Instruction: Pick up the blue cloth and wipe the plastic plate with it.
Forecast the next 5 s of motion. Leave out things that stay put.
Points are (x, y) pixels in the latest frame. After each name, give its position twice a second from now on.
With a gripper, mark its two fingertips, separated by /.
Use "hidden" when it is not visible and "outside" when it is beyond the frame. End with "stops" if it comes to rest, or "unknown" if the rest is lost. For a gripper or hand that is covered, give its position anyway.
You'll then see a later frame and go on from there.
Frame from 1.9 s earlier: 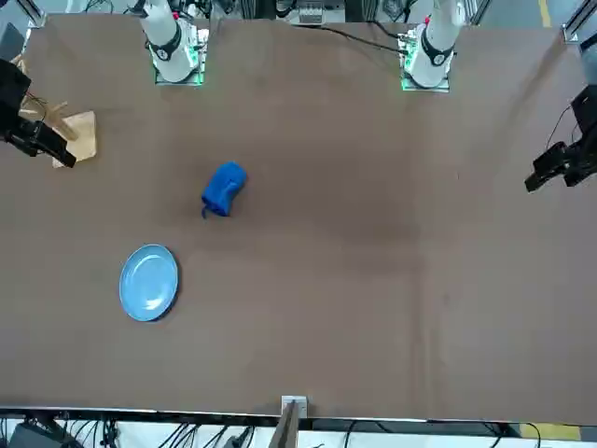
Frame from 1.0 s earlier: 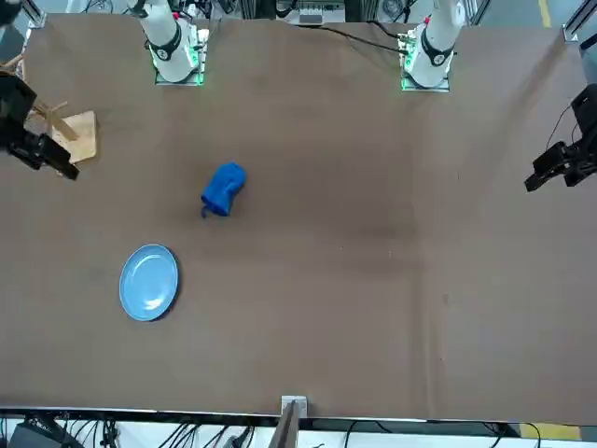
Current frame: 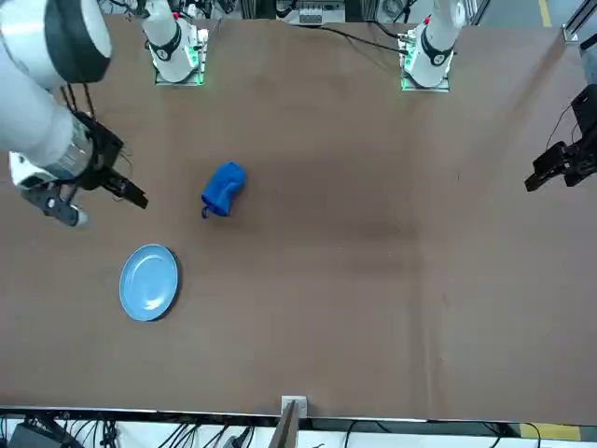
left gripper: (144, 208)/(147, 201) (182, 221)/(187, 214) (209, 223)/(216, 218) (218, 207)/(229, 205) (217, 195)/(233, 197) (214, 195)/(235, 202) (212, 197)/(234, 206) (212, 200)/(233, 209) (215, 203)/(231, 210) (218, 206)/(228, 209) (216, 209)/(224, 208)

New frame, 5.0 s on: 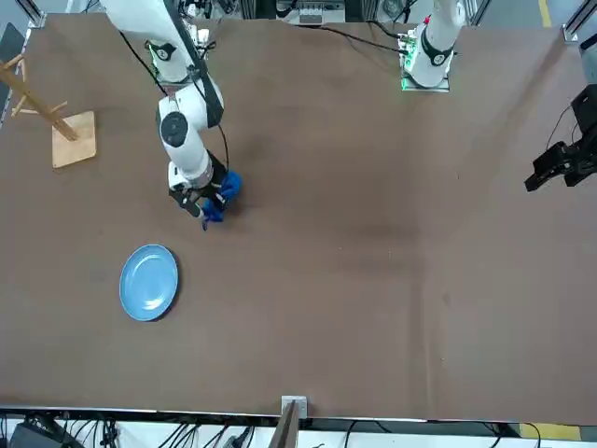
blue cloth: (220, 197) (214, 199) (194, 202) (166, 208) (139, 224) (128, 242) (123, 259) (125, 267) (130, 273) (134, 278) (137, 280)
left gripper: (216, 209)/(224, 208) (210, 213)/(216, 210) (191, 214)/(196, 210) (164, 222)/(168, 216) (138, 238)/(141, 230) (128, 254)/(130, 247) (123, 270)/(125, 263) (125, 278)/(128, 270) (130, 282)/(132, 275) (134, 287)/(137, 279) (141, 290)/(144, 283)

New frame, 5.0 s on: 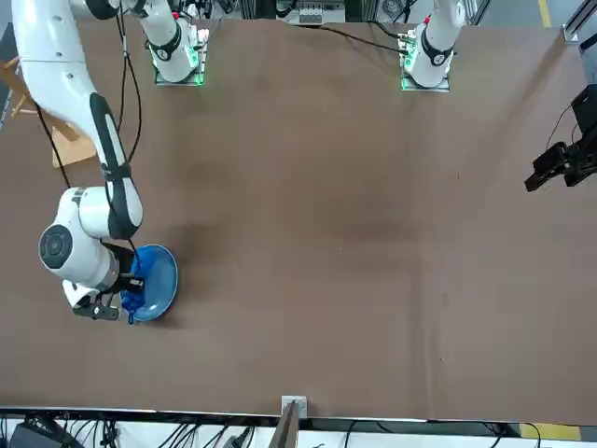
blue cloth: (137, 280) (137, 279) (143, 278) (149, 280) (158, 283) (154, 287) (148, 292) (141, 292) (142, 280) (150, 272) (155, 272)
left gripper: (141, 290)/(144, 283) (142, 290)/(145, 283) (148, 290)/(151, 282) (155, 292)/(157, 285) (161, 298)/(164, 291) (158, 303)/(160, 296) (150, 308)/(153, 301) (144, 309)/(147, 301) (146, 295)/(149, 288) (156, 286)/(159, 278) (160, 286)/(163, 278)

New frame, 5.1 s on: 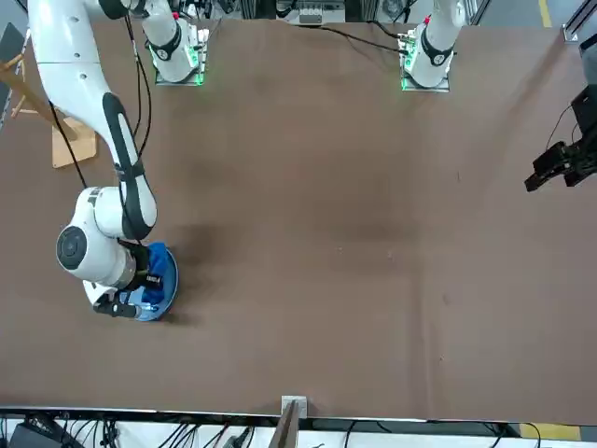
blue cloth: (155, 273) (150, 290) (136, 287) (143, 276) (156, 267) (160, 285) (152, 293) (141, 287) (146, 275) (155, 275) (156, 289)
left gripper: (160, 287)/(162, 280) (153, 304)/(156, 297) (139, 302)/(142, 295) (147, 289)/(150, 282) (161, 280)/(164, 273) (161, 300)/(164, 292) (154, 308)/(157, 301) (142, 302)/(145, 294) (150, 289)/(153, 282) (159, 289)/(162, 282) (157, 303)/(160, 296)

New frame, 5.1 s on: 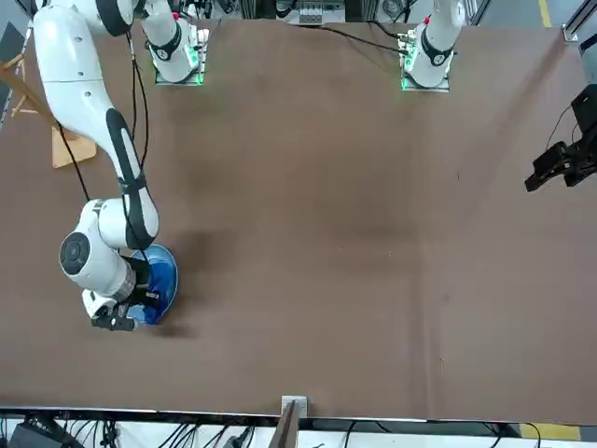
blue cloth: (157, 292) (143, 293) (138, 279) (156, 277) (162, 286) (161, 295) (157, 291) (153, 282) (149, 273) (159, 262) (173, 251)
left gripper: (157, 307)/(160, 300) (143, 309)/(145, 301) (140, 293)/(143, 286) (157, 293)/(160, 286) (162, 301)/(165, 293) (160, 309)/(162, 301) (156, 306)/(158, 298) (152, 297)/(154, 290) (147, 289)/(150, 281) (157, 279)/(160, 272) (172, 269)/(175, 262)

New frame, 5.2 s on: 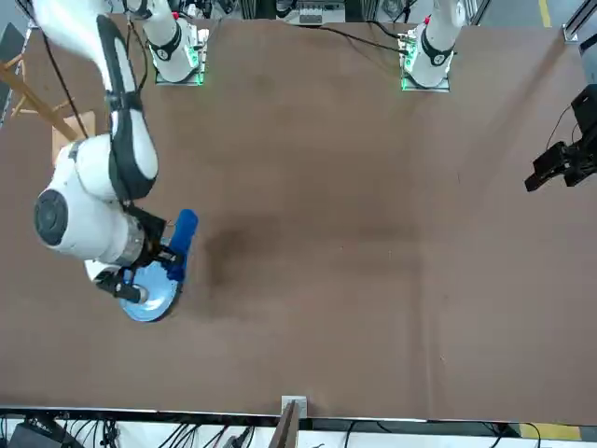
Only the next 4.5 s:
blue cloth: (180, 245) (216, 222) (221, 211) (224, 192) (223, 178) (221, 194) (220, 206) stops
left gripper: (179, 264)/(182, 257) (216, 242)/(219, 234) (222, 227)/(225, 219) (226, 209)/(229, 203) (225, 196)/(228, 189) (225, 202)/(229, 195) (217, 211)/(222, 203) (185, 228)/(190, 218) (154, 245)/(158, 232) (134, 231)/(136, 217)

